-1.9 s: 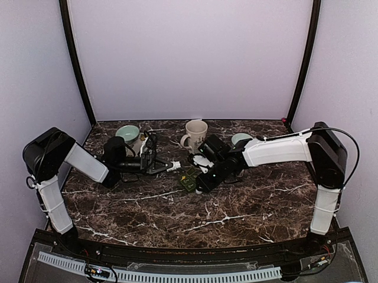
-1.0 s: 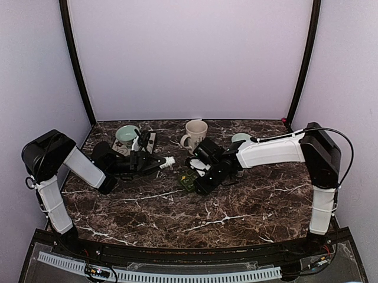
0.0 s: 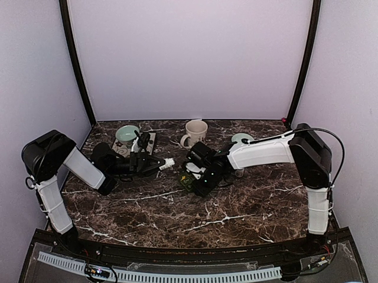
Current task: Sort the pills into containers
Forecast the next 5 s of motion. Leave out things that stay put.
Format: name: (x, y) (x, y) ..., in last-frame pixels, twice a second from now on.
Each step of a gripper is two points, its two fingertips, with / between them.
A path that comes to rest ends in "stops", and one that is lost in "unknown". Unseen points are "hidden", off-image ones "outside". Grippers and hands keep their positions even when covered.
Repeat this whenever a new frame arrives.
white pill bottle: (167, 163) (165, 162) (164, 157) (161, 144) (159, 134) (160, 127) (163, 124) (165, 123) stops
white bottle cap: hidden hidden hidden (195, 153) (189, 129) (183, 115) (178, 116) (176, 119) (175, 118) (175, 116) (174, 115)
robot's left gripper: (166, 164)/(164, 162) (165, 165)/(164, 163) (162, 158)/(160, 156) (160, 144)/(156, 142) (158, 133)/(155, 131) (159, 127)/(156, 126) (163, 124)/(160, 123) stops
robot's right gripper: (196, 193)/(203, 188) (198, 192)/(201, 189) (202, 192)/(205, 189) (196, 164)/(200, 161) (189, 126)/(193, 124) (184, 116)/(187, 115) (178, 118)/(181, 119) (176, 122)/(178, 122) (175, 120)/(178, 120) (175, 119)/(178, 120) (175, 116)/(177, 116)

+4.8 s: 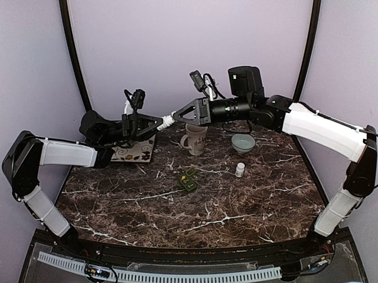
white pill bottle: (165, 123) (166, 122) (166, 121) (168, 117) (170, 110) (173, 106) (174, 102) (174, 97) (174, 101) (173, 102) (170, 97)
white bottle cap: (174, 115) (174, 115) (174, 116) (175, 112) (176, 106) (178, 101) (179, 96) (180, 92) (179, 97) (179, 98) (176, 94)
robot's left gripper: (165, 124)/(162, 122) (166, 123)/(163, 121) (166, 122)/(163, 121) (168, 119)/(165, 117) (171, 111)/(168, 109) (173, 107)/(171, 106) (175, 105)/(174, 105) (174, 98)/(174, 98) (174, 103)/(175, 103) (173, 103)/(175, 104) (170, 99)/(173, 100)
robot's right gripper: (175, 117)/(177, 117) (174, 116)/(177, 117) (173, 118)/(176, 118) (173, 115)/(176, 116) (175, 106)/(178, 107) (177, 103)/(180, 104) (178, 101)/(181, 102) (178, 93)/(180, 95) (177, 98)/(180, 100) (177, 98)/(179, 101) (174, 93)/(176, 97)

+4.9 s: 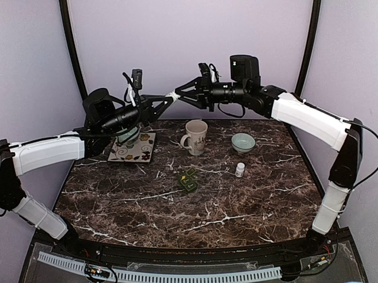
white pill bottle: (171, 98) (171, 99) (172, 105) (174, 112) (175, 117) (176, 120) (179, 121) (177, 121) (172, 119) (169, 115) (171, 115)
white bottle cap: (177, 94) (176, 96) (179, 103) (181, 110) (183, 115) (185, 118) (188, 118) (185, 118) (180, 115) stops
robot's left gripper: (171, 99)/(173, 101) (170, 99)/(173, 101) (173, 108)/(176, 111) (174, 113)/(179, 118) (170, 117)/(175, 122) (176, 120)/(181, 125) (175, 120)/(180, 125) (173, 120)/(178, 125) (171, 121)/(176, 126) (167, 122)/(171, 128) (166, 113)/(169, 115)
robot's right gripper: (175, 94)/(176, 98) (174, 94)/(176, 98) (176, 102)/(179, 107) (177, 108)/(180, 113) (175, 112)/(178, 117) (167, 115)/(173, 122) (169, 112)/(175, 120) (171, 110)/(179, 118) (176, 109)/(184, 117) (188, 102)/(196, 109) (202, 111)/(208, 111)

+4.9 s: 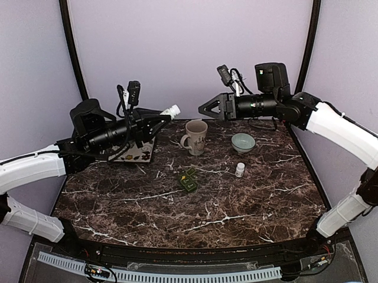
white pill bottle: (169, 113) (179, 124) (178, 124) (180, 125) (181, 124) (182, 123) (181, 123) (181, 123) (180, 123) (178, 118) (181, 117)
white bottle cap: (176, 110) (187, 120) (185, 121) (187, 122) (188, 121) (189, 120) (188, 119) (188, 120) (187, 120) (186, 115) (188, 115)
robot's left gripper: (166, 114)/(169, 118) (177, 124)/(177, 124) (178, 125)/(175, 124) (180, 127)/(177, 125) (182, 125)/(179, 123) (182, 123)/(179, 121) (182, 123)/(179, 121) (182, 124)/(179, 122) (181, 124)/(179, 123) (179, 119)/(178, 119) (181, 118)/(182, 121)
robot's right gripper: (199, 110)/(206, 110) (203, 112)/(206, 110) (200, 117)/(202, 115) (193, 118)/(195, 117) (190, 117)/(191, 116) (187, 122)/(189, 121) (187, 119)/(189, 118) (187, 120)/(188, 119) (185, 120)/(187, 120) (182, 114)/(185, 116) (184, 114)/(186, 117)

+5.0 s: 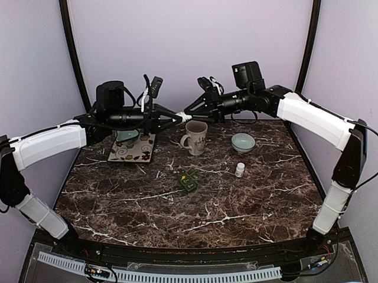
white pill bottle: (181, 117) (180, 120) (181, 121) (176, 118) (178, 120) (184, 124) (185, 125) (185, 125) (183, 125) (182, 122) (184, 114)
white bottle cap: (188, 116) (187, 118) (189, 120) (184, 116) (185, 117) (191, 121) (192, 122) (193, 123) (191, 122) (189, 119) (190, 113)
robot's left gripper: (181, 118)/(182, 121) (179, 121)/(181, 125) (180, 121)/(183, 125) (174, 117)/(176, 121) (173, 119)/(175, 122) (185, 126)/(184, 125) (185, 126)/(183, 124) (186, 127)/(184, 125) (185, 127)/(182, 125) (183, 123)/(181, 122) (183, 115)/(183, 117)
robot's right gripper: (184, 114)/(186, 118) (183, 117)/(185, 121) (179, 116)/(183, 125) (184, 109)/(188, 118) (197, 107)/(202, 112) (205, 116)/(210, 115) (198, 125)/(201, 122) (192, 126)/(195, 123) (190, 124)/(192, 123) (187, 119)/(189, 119) (186, 110)/(188, 113)

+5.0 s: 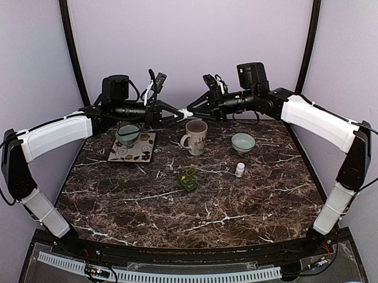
white pill bottle: (184, 114) (180, 120) (180, 121) (181, 121) (187, 128) (187, 128) (187, 128) (187, 127) (186, 128) (186, 125) (185, 120)
white bottle cap: (190, 112) (187, 119) (188, 119) (188, 119) (194, 126) (194, 126) (194, 125) (194, 125) (193, 126) (192, 123) (191, 119)
robot's left gripper: (183, 116)/(184, 118) (179, 121)/(182, 126) (186, 123)/(189, 129) (179, 121)/(182, 126) (186, 129)/(186, 130) (185, 125)/(183, 124) (187, 128)/(185, 127) (187, 129)/(185, 127) (188, 130)/(185, 129) (185, 124)/(184, 124) (184, 119)/(186, 122)
robot's right gripper: (187, 111)/(189, 114) (184, 117)/(186, 121) (178, 115)/(182, 125) (190, 101)/(193, 111) (197, 110)/(201, 114) (202, 117)/(206, 118) (196, 125)/(199, 125) (190, 125)/(192, 124) (189, 128)/(191, 128) (187, 122)/(188, 124) (187, 117)/(187, 121)

